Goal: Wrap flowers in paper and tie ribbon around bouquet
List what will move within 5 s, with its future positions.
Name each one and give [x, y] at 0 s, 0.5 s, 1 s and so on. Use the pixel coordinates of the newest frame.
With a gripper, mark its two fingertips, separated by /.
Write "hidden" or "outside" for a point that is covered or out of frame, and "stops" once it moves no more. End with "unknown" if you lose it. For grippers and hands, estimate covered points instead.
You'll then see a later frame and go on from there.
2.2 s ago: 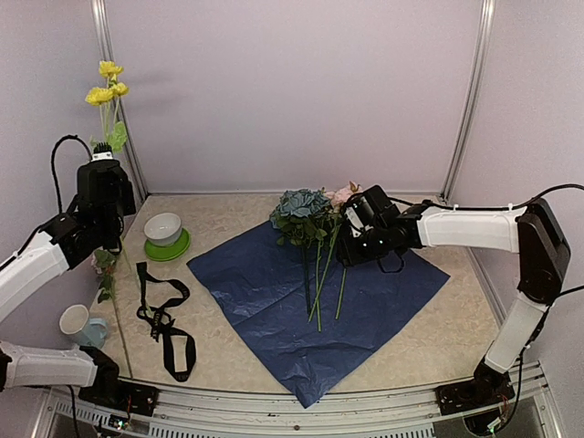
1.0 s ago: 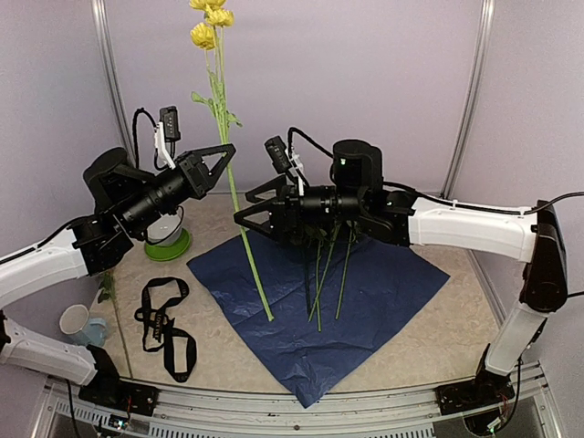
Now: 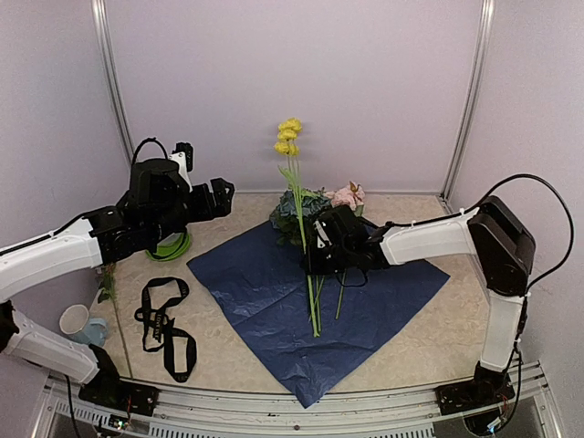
yellow flower stem: [299, 215] [314, 230] [314, 236] stops
pink rose stem with bud: [111, 297] [111, 297] [111, 297] [111, 286] [110, 257] [108, 229] [122, 191] [178, 161] [233, 172] [269, 194] [293, 221]
robot's left gripper: [195, 194]/[232, 187] [193, 198]/[230, 193] [152, 221]/[187, 207] [102, 279]/[131, 266] [107, 281]/[122, 274] [110, 257]/[111, 256] [94, 169]/[96, 168] [203, 153]/[204, 152] [235, 159]/[236, 159] [233, 175]/[247, 168] [202, 215]/[238, 207]
robot's right gripper: [303, 264]/[304, 264] [316, 273]/[317, 273] [309, 263]/[325, 265] [312, 241]/[328, 240] [316, 245]/[333, 241] [321, 239]/[338, 234] [314, 234]/[330, 230] [246, 245]/[260, 228] [240, 240]/[246, 235] [251, 239]/[251, 239] [297, 254]/[298, 254]

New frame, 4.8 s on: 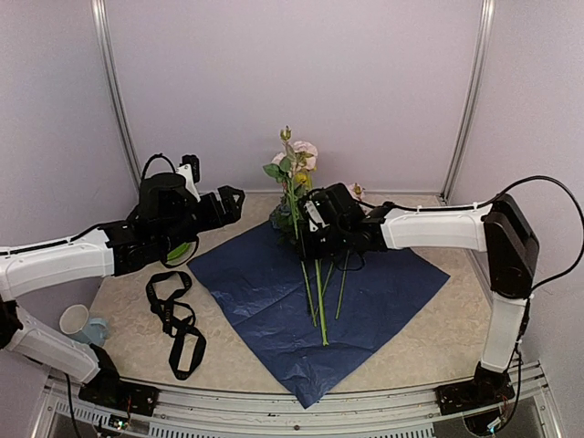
pink rose stem with bud: [295, 210] [290, 246] [272, 264] [272, 265] [282, 264] [284, 264] [281, 264] stops
blue wrapping paper: [315, 297] [315, 297] [315, 297] [315, 297] [315, 297] [315, 297] [315, 295] [315, 291] [315, 287] stops
robot's left gripper: [210, 204]/[243, 194] [193, 217]/[229, 210] [196, 240]/[220, 237] [222, 243]/[237, 245] [245, 235]/[259, 240] [254, 216]/[270, 222] [231, 214]/[260, 224] [213, 241]/[244, 251] [219, 250]/[241, 262] [261, 319]/[263, 364] [270, 328]/[271, 344]
robot's right gripper: [295, 250]/[295, 250] [300, 262]/[308, 262] [301, 266]/[309, 266] [336, 265]/[343, 265] [353, 264]/[359, 263] [344, 260]/[350, 258] [297, 342]/[316, 317] [291, 402]/[306, 377] [314, 372]/[314, 372] [304, 357]/[304, 357] [302, 348]/[302, 348]

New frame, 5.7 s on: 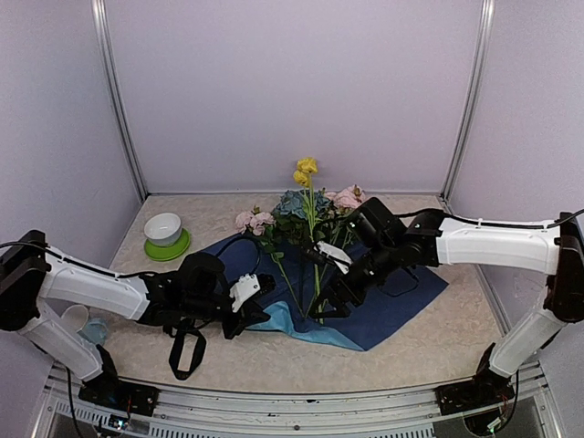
robot's left gripper: [268, 317]/[268, 318] [264, 325]/[264, 325] [264, 325]/[265, 325] [268, 317]/[269, 320] [275, 303]/[284, 317] [268, 319]/[274, 325] [267, 330]/[274, 335] [266, 332]/[273, 337] [266, 333]/[272, 337] [264, 335]/[270, 338] [260, 338]/[266, 341]
robot's right gripper: [311, 316]/[322, 298] [326, 331]/[341, 317] [334, 325]/[334, 325] [340, 329]/[341, 329] [340, 329]/[340, 329] [345, 325]/[345, 325] [355, 309]/[368, 305] [327, 320]/[332, 318] [302, 316]/[306, 315] [317, 332]/[317, 332] [356, 340]/[357, 340]

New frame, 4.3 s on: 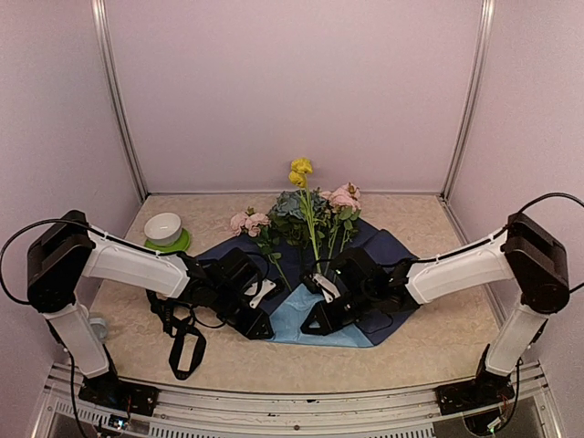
robot's left gripper: [264, 334]/[270, 338] [263, 335]/[268, 339] [258, 339]/[264, 342] [255, 341]/[260, 344] [247, 342]/[253, 345] [270, 342]/[276, 347] [259, 345]/[264, 348] [225, 343]/[230, 344] [246, 336]/[250, 338] [246, 341]/[250, 342] [246, 341]/[250, 342]
robot's right gripper: [303, 329]/[303, 329] [337, 339]/[337, 339] [378, 342]/[378, 342] [317, 317]/[317, 317] [301, 341]/[301, 341] [299, 341]/[299, 341] [299, 342]/[299, 342] [300, 342]/[300, 342] [301, 343]/[301, 343] [287, 336]/[287, 336] [296, 348]/[297, 347]

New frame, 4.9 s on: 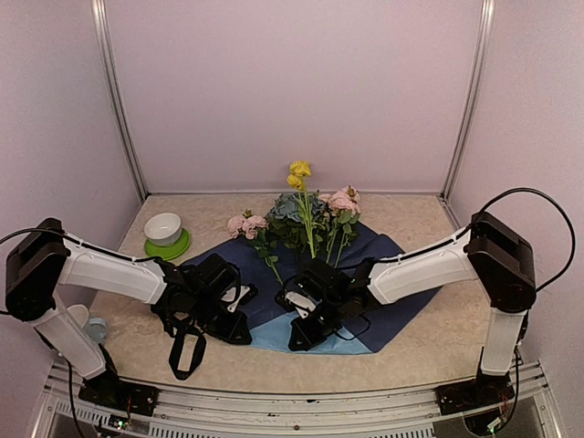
robot's left gripper: [246, 341]/[250, 342] [245, 341]/[249, 342] [245, 341]/[248, 342] [243, 338]/[249, 340] [293, 319]/[302, 326] [296, 329]/[305, 336] stops
robot's right gripper: [291, 347]/[291, 347] [335, 359]/[335, 359] [386, 357]/[386, 357] [412, 291]/[433, 296] [427, 285]/[451, 294] [406, 272]/[419, 281] [375, 274]/[389, 287] [411, 277]/[433, 287] [398, 316]/[415, 327] [385, 312]/[399, 326] [383, 299]/[395, 316]

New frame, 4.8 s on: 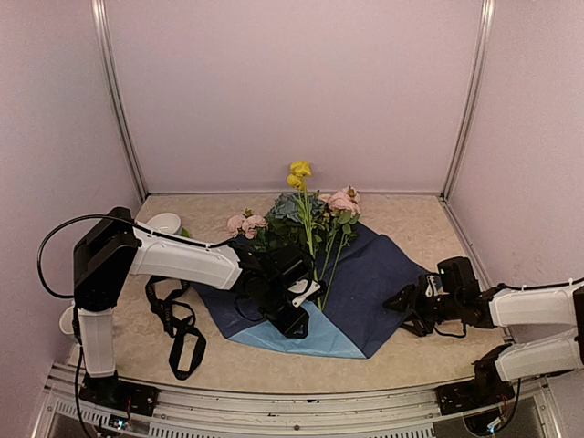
blue wrapping paper: [309, 286] [300, 283] [290, 280] [285, 279] [288, 280] [290, 281] [289, 282] [281, 281] [276, 281] stops
robot's left gripper: [298, 330]/[305, 337] [298, 329]/[305, 336] [297, 328]/[305, 333] [296, 327]/[303, 331] [296, 327]/[303, 331] [296, 327]/[303, 331] [296, 327]/[303, 330] [293, 327]/[299, 330] [278, 320]/[286, 324] [273, 285]/[284, 285] [288, 288]/[289, 288]
robot's right gripper: [384, 304]/[397, 321] [383, 302]/[383, 302] [352, 263]/[352, 263] [336, 281]/[347, 287] [329, 334]/[347, 338] [332, 327]/[350, 332] [306, 331]/[333, 329] [287, 335]/[315, 324] [285, 340]/[310, 326] stops

